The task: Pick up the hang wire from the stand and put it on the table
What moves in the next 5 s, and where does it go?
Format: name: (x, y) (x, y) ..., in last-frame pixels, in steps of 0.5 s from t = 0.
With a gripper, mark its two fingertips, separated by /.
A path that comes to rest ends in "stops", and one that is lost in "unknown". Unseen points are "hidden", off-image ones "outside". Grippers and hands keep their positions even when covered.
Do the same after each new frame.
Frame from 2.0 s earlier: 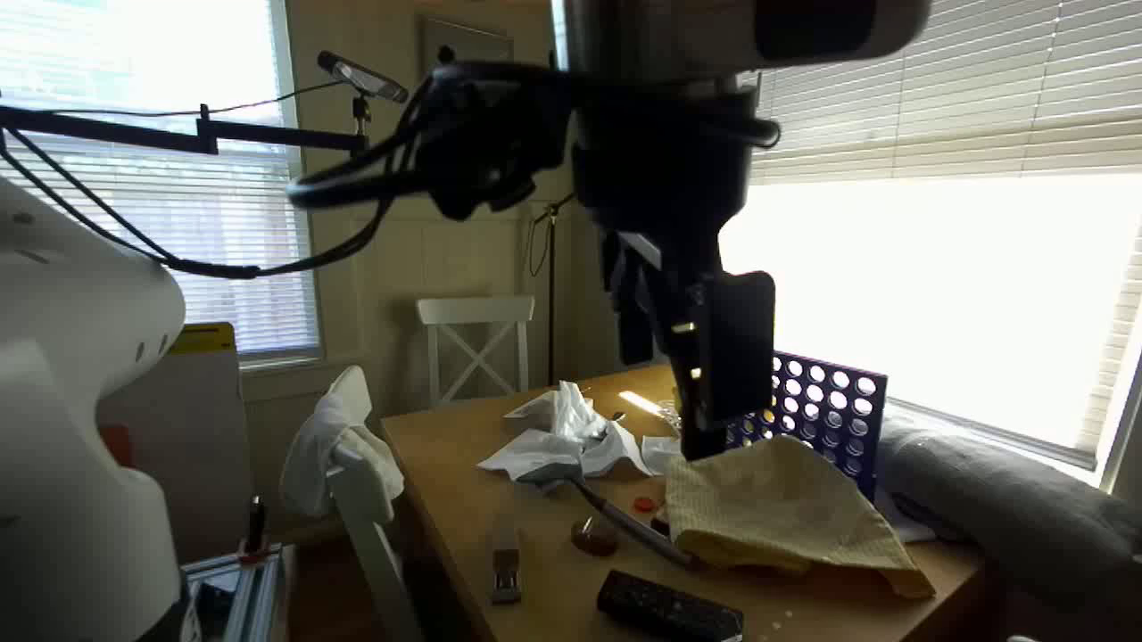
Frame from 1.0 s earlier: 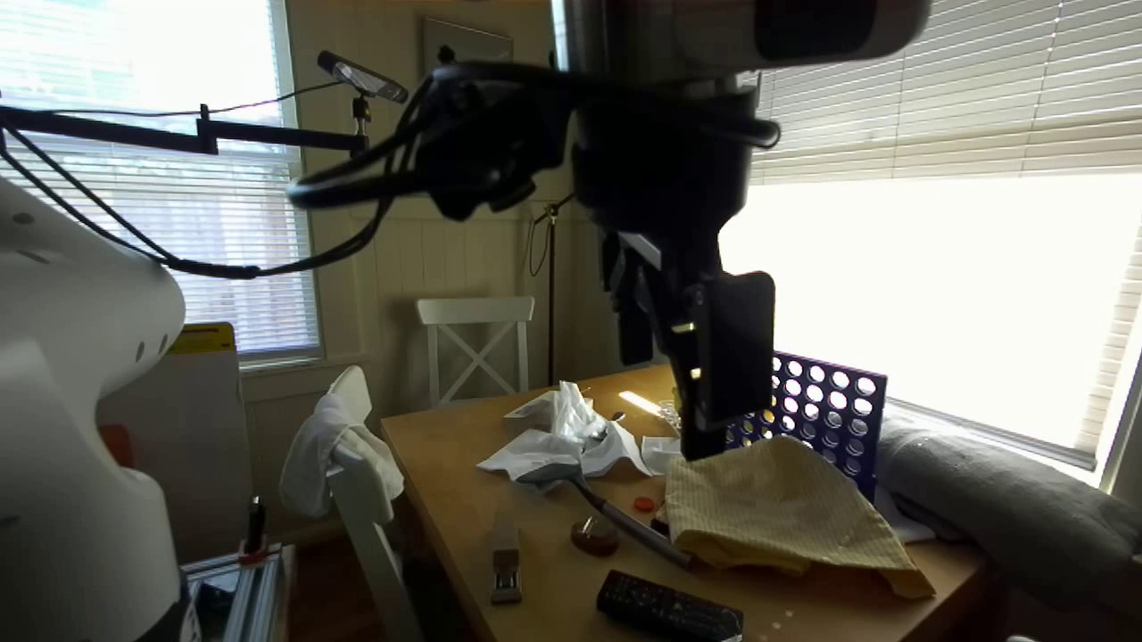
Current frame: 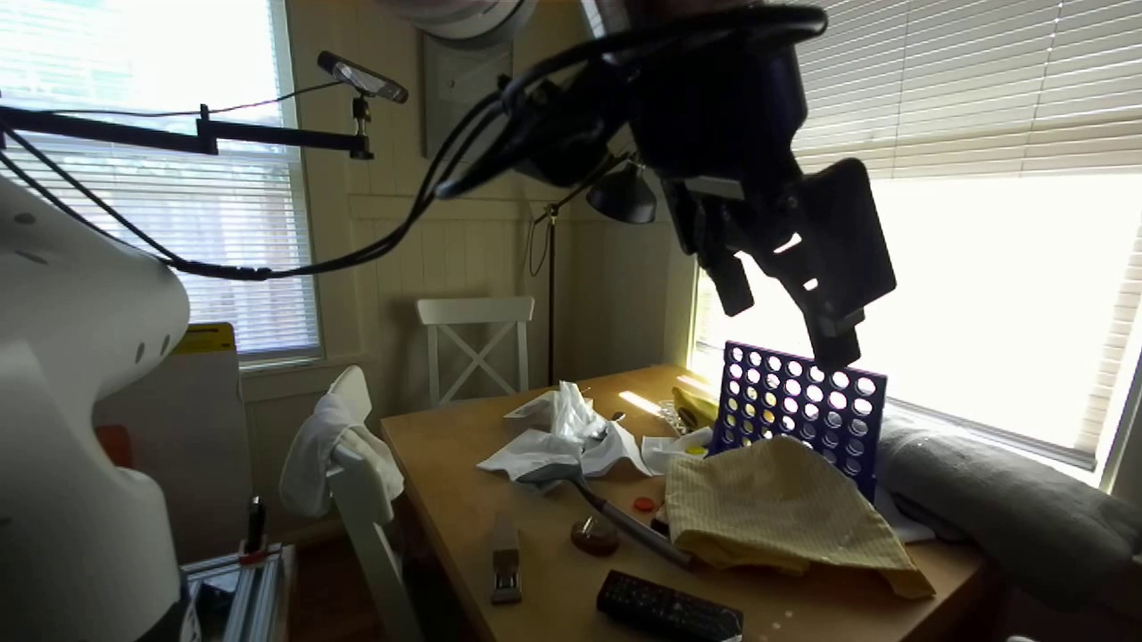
gripper: (835, 368)/(744, 317) (894, 337)/(807, 299) (980, 347)/(878, 315) (1008, 344)/(899, 314) (1008, 344)/(899, 314) (1008, 344)/(899, 314) (1024, 347)/(916, 312) (1112, 305)/(990, 274) outside/(1102, 248) outside outside

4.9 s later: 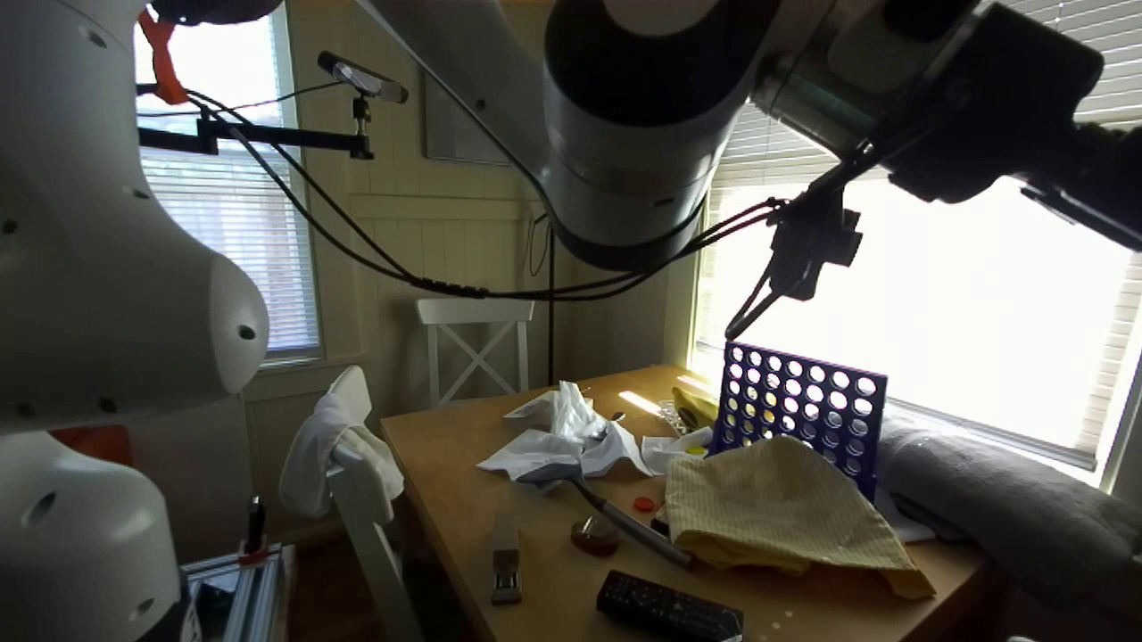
thin white wire hanger: hidden hidden hidden hidden hidden hidden hidden (1121, 294) (1018, 303) (889, 314) (785, 350)
gripper: outside outside outside outside outside outside outside outside (984, 214)/(981, 214) (841, 290)/(839, 290) (755, 349)/(753, 349)

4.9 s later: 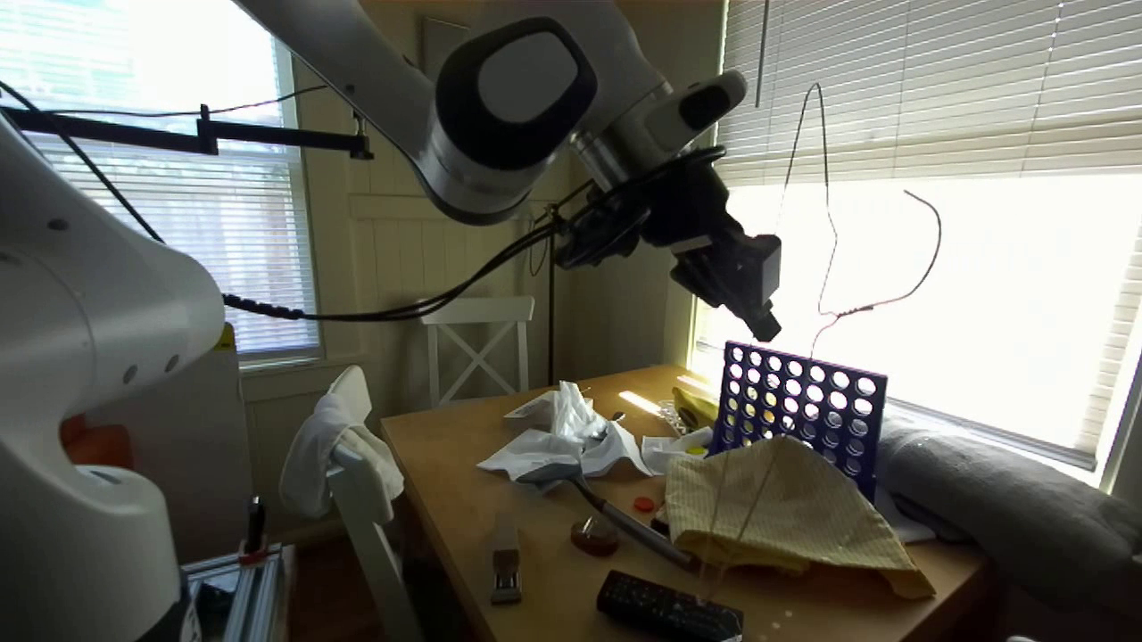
thin white wire hanger: (801, 333) (745, 393) (733, 407) (720, 421) (705, 435) (687, 451) (677, 475) (672, 490) (664, 502) (663, 507) (658, 514)
gripper: (774, 334)/(772, 334) (710, 380)/(708, 379) (696, 389)/(694, 389) (695, 395)/(693, 394) (655, 407)/(653, 407) (639, 426)/(637, 426) (634, 459)/(632, 459) (625, 479)/(622, 479) (610, 492)/(608, 492) (608, 504)/(606, 504) (606, 509)/(600, 509)

